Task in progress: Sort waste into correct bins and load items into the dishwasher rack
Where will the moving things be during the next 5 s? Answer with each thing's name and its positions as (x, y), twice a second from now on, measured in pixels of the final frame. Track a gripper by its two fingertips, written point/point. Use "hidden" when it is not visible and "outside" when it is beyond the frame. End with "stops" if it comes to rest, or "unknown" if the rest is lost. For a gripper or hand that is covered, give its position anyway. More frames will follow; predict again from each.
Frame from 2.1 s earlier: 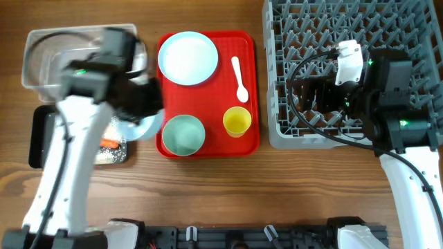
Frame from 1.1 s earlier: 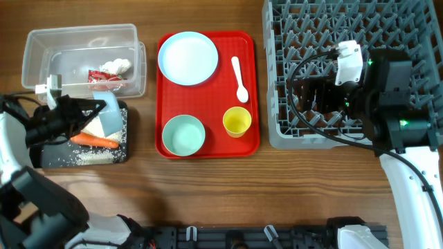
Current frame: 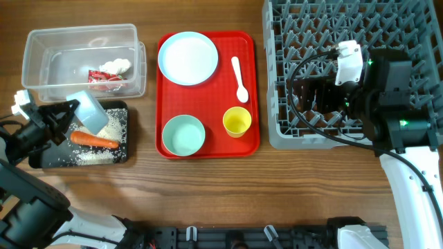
light blue bowl: (89, 111) (90, 116) (104, 84) (168, 82) (188, 92) (198, 98) (201, 99) hidden hidden (201, 99) (201, 99)
yellow cup: (237, 122) (237, 122) (237, 122) (237, 122) (237, 122) (237, 122) (237, 122) (238, 122) (238, 126) (232, 86) (235, 72)
robot's left gripper: (78, 102)/(78, 102) (82, 105)/(82, 105) (107, 82)/(107, 82) (189, 79)/(189, 79) (206, 89)/(206, 89) (207, 100)/(220, 101) (187, 87)/(209, 83) (219, 121)/(235, 125) (227, 122)/(227, 122) (218, 83)/(218, 83) (215, 66)/(215, 66)
robot's right gripper: (295, 86)/(330, 84) (295, 85)/(330, 83) (295, 84)/(330, 82) (295, 83)/(330, 82) (295, 83)/(330, 82) (295, 80)/(329, 81) (295, 71)/(329, 74) (296, 72)/(330, 76) (297, 73)/(332, 77) (285, 63)/(315, 64) (259, 76)/(266, 60)

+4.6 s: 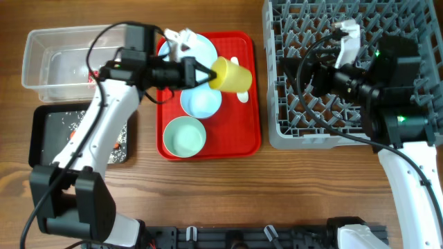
yellow cup: (230, 76) (236, 71) (241, 68) (244, 70) (264, 59) (305, 75) (318, 100) (320, 117) stops
robot's left gripper: (215, 73)/(215, 73) (215, 65)/(215, 65) (230, 66)/(230, 66) (233, 67)/(233, 67) (232, 64)/(235, 65) (217, 70)/(230, 66) (198, 83)/(216, 77) (188, 85)/(208, 79) (187, 86)/(209, 79) (161, 86)/(183, 76) (131, 92)/(150, 77)
robot's right gripper: (277, 61)/(304, 57) (257, 77)/(262, 62) (244, 84)/(245, 63) (239, 82)/(240, 68) (256, 67)/(261, 60) (301, 80)/(319, 88) (320, 105)/(343, 115) (311, 116)/(335, 125) (310, 90)/(342, 102) (261, 62)/(293, 63) (223, 76)/(240, 76)

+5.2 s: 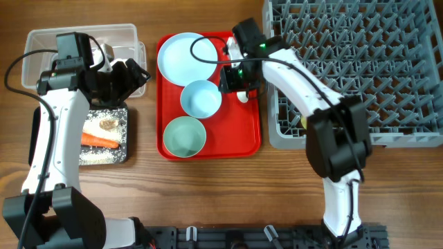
light blue bowl: (201, 99) (201, 99) (207, 98) hidden hidden (313, 18) (304, 16) (292, 32) (288, 35) stops
robot's right gripper: (221, 91)/(234, 91) (221, 98)/(225, 98) (228, 97)/(229, 97) (313, 21)/(313, 21) outside (324, 12)/(324, 12) (305, 18)/(313, 14) (284, 32)/(305, 15) (271, 33)/(293, 15) (219, 100)/(241, 87) (208, 125)/(225, 114)

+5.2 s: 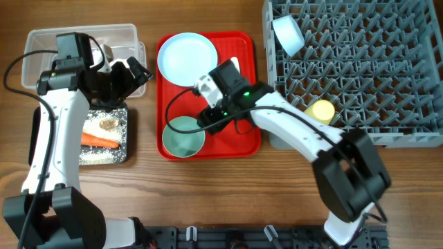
green bowl: (183, 137) hidden hidden hidden (323, 63) (315, 63) (317, 65) (315, 66) (316, 68) (308, 73) (299, 79)
robot's right gripper: (202, 126)/(218, 114) (212, 124)/(217, 121) (254, 82)/(255, 82) (335, 52)/(335, 52) (340, 56)/(340, 56) (327, 58)/(327, 58) (334, 55)/(335, 55) (328, 51)/(328, 51) (327, 53)/(328, 53) (313, 59)/(315, 57) (286, 68)/(304, 46)

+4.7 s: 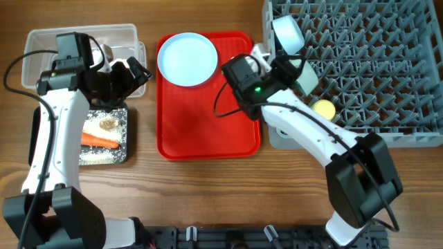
green bowl: (302, 76) (296, 80) (292, 84) (292, 84) hidden (292, 84) (292, 84) (292, 84) hidden hidden (292, 84)
light blue plate: (188, 59) (188, 59) (188, 59) (188, 59) (188, 59) (188, 59) (188, 59) (188, 76) (196, 74) (229, 52) (298, 12)
robot's right gripper: (297, 67)/(305, 55) (279, 65)/(299, 44) (254, 56)/(281, 36) (203, 83)/(235, 68) (195, 54)/(228, 50) (200, 64)/(228, 64) (208, 67)/(224, 67) (215, 72)/(218, 72) (229, 79)/(229, 79) (242, 41)/(243, 41) (359, 1)/(359, 2)

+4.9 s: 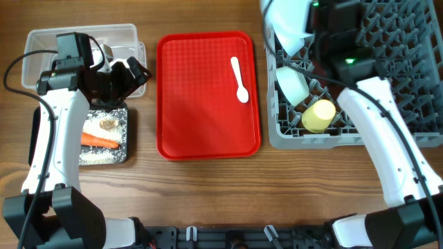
light blue plate: (291, 10) (329, 20) (340, 33) (334, 50) (332, 56) stops
robot's right gripper: (341, 1)/(342, 1) (377, 19)/(377, 19) (369, 30)/(369, 30) (341, 34)/(363, 30) (300, 35)/(341, 29) (233, 62)/(266, 61) (226, 81)/(250, 80) (229, 80)/(245, 80) (239, 82)/(239, 82) (238, 83)/(239, 83) (258, 58)/(259, 58)

